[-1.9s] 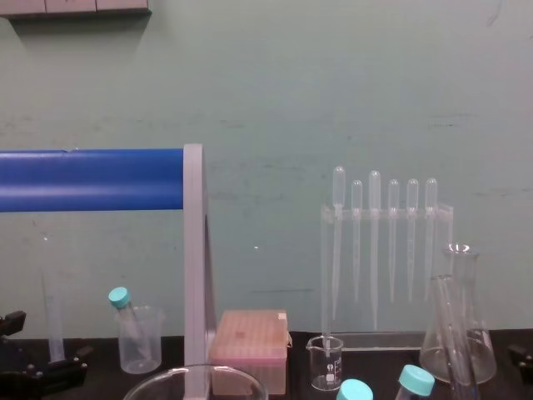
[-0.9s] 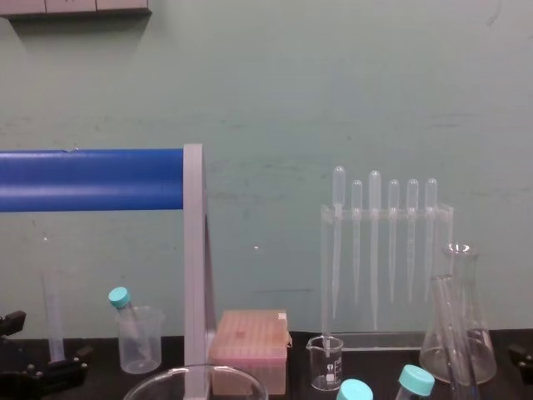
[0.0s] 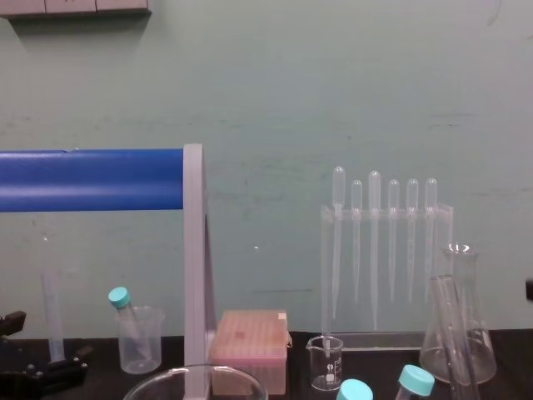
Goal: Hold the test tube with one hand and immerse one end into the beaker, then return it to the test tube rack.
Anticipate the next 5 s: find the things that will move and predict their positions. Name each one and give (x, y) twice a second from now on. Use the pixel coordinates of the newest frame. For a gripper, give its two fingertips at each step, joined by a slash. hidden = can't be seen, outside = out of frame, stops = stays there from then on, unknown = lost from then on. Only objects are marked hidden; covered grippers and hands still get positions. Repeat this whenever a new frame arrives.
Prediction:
glass test tube: (462, 383) (462, 383) (462, 383) (462, 383) (462, 383) (462, 383) (463, 383) (466, 382) (468, 380) (473, 332) (477, 271)
right gripper: (530, 290)/(531, 265) (498, 204)/(531, 185) (468, 247)/(503, 224) (439, 290)/(472, 263) (415, 324)/(448, 294) (414, 326)/(448, 296) (414, 325)/(447, 298) (421, 318)/(438, 302) (425, 315)/(436, 303) (435, 259)/(445, 250) (446, 190)/(457, 183)

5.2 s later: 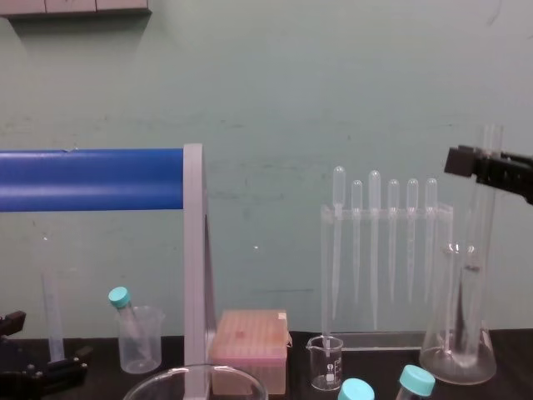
glass test tube: (479, 247) (461, 249) (443, 251) (436, 251) (436, 250) (397, 225) (308, 179) (208, 171) (197, 256) (187, 323) (191, 344)
right gripper: (451, 162)/(462, 157) (433, 166)/(445, 161) (415, 171)/(428, 166) (408, 173)/(421, 168) (408, 172)/(421, 167) (373, 143)/(384, 139) (286, 86)/(296, 86) (178, 57)/(188, 60) (158, 152)/(165, 148) (139, 236)/(144, 226) (144, 261)/(149, 250)

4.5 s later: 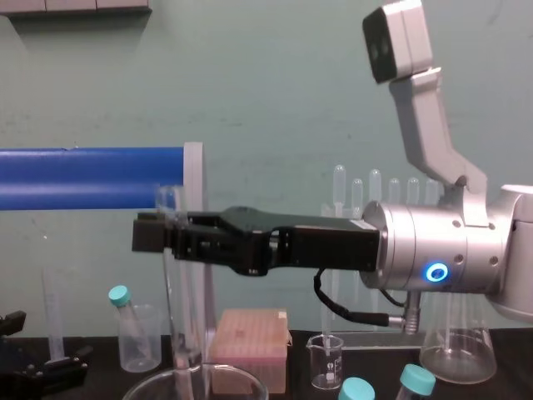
glass test tube: (187, 323) (191, 344) (196, 364) stops
right gripper: (139, 236)/(144, 226) (144, 261)/(149, 250) (150, 287)/(154, 275) stops

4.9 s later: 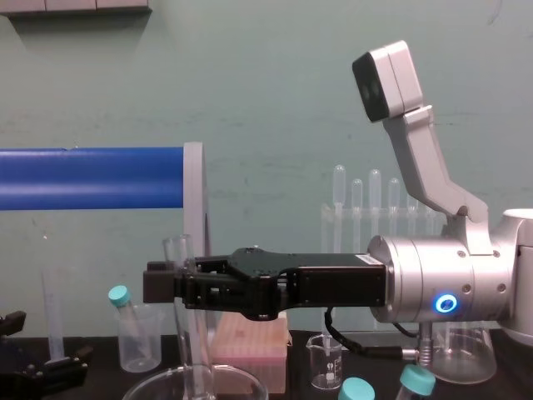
glass test tube: (196, 364) (196, 364) (196, 364) (196, 364) (196, 364) (196, 364) (196, 364) (196, 364) (196, 364) (194, 363) (215, 268)
right gripper: (149, 287)/(153, 275) (149, 287)/(153, 275) (149, 287)/(153, 275) (149, 287)/(153, 275) (149, 287)/(153, 275) (149, 287)/(153, 275) (149, 287)/(153, 275) (149, 287)/(153, 275) (149, 287)/(153, 275) (147, 285)/(151, 273) (175, 182)/(181, 175)

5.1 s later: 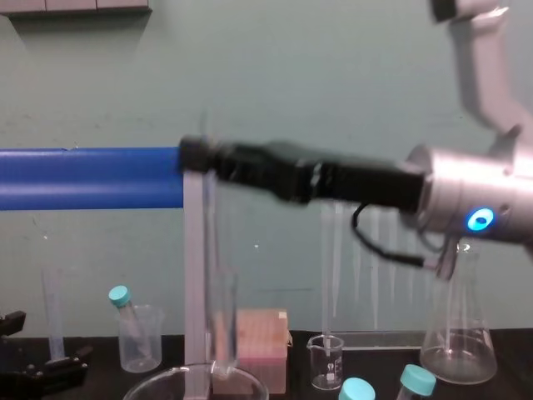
glass test tube: (221, 245) (355, 143) (408, 198) (461, 253) (489, 296) (479, 322) (470, 347) (464, 363) (464, 363) (461, 383) (461, 383)
right gripper: (182, 156)/(189, 150) (332, 60)/(342, 55) (379, 113)/(389, 108) (426, 166)/(436, 160) (450, 210)/(460, 204) (439, 241)/(448, 234) (427, 273)/(435, 264) (421, 292)/(428, 283) (421, 292)/(429, 283) (414, 297)/(431, 279) (413, 301)/(436, 277)

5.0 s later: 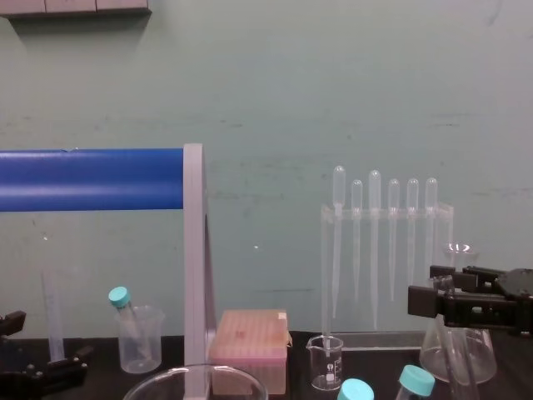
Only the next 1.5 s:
right gripper: (413, 301)/(436, 277) (456, 187)/(496, 167) (468, 252)/(512, 234) (481, 317)/(527, 302)

